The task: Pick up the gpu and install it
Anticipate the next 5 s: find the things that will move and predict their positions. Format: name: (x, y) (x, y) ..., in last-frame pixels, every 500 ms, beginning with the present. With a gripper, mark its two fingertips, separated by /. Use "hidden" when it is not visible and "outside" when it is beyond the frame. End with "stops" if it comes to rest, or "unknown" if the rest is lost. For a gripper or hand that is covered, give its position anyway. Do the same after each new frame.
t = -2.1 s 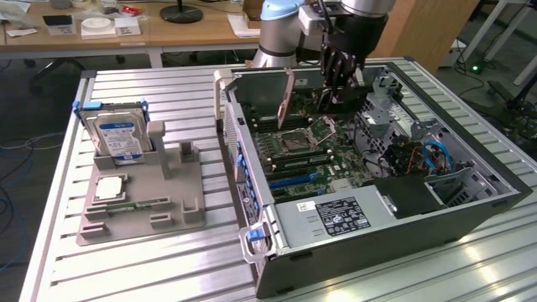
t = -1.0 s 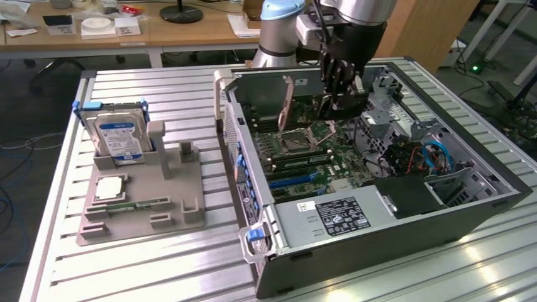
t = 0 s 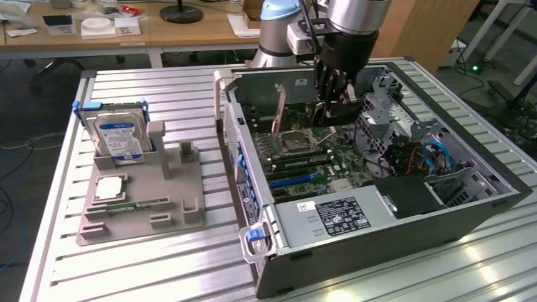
graphics card with metal bracket: (317, 115) (315, 119) (311, 123) (310, 125) (310, 128) (310, 131) (310, 133) (309, 136) (308, 139) (306, 143) (305, 146)
gripper: (320, 117)/(324, 124) (320, 120)/(324, 127) (316, 122)/(320, 129) (313, 126)/(316, 133) (314, 129)/(317, 137) (315, 131)/(318, 139) (315, 133)/(318, 141) (312, 137)/(315, 144) (312, 141)/(315, 148) (309, 143)/(312, 150) (308, 147)/(311, 154)

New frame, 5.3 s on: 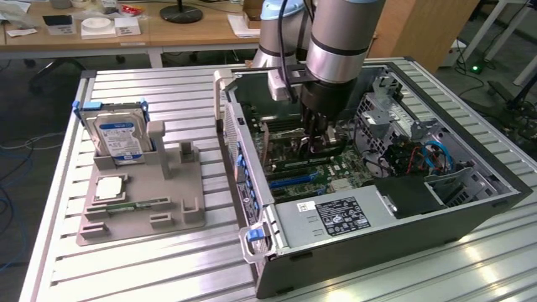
graphics card with metal bracket: (304, 148) (303, 150) (302, 153) (301, 157) (299, 159) (299, 161) stops
gripper: (307, 149)/(310, 156) (306, 151)/(309, 158) (305, 153)/(308, 160) (304, 156)/(307, 163) (303, 159)/(305, 166) (301, 160)/(304, 168) (301, 162)/(304, 169) stops

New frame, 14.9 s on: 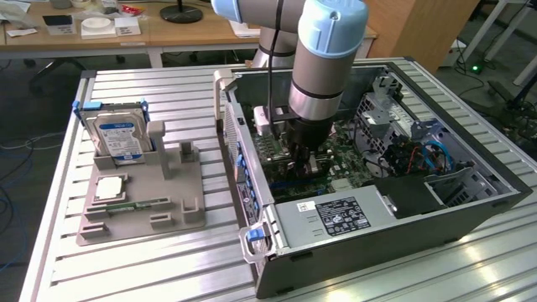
gripper: (294, 172)/(297, 179) (294, 172)/(296, 180) (294, 173)/(296, 180) (293, 173)/(296, 181) (293, 174)/(296, 182) (293, 175)/(295, 182) (293, 173)/(296, 183) (293, 170)/(297, 183) (294, 164)/(299, 177) (296, 158)/(301, 171) (297, 156)/(301, 169)

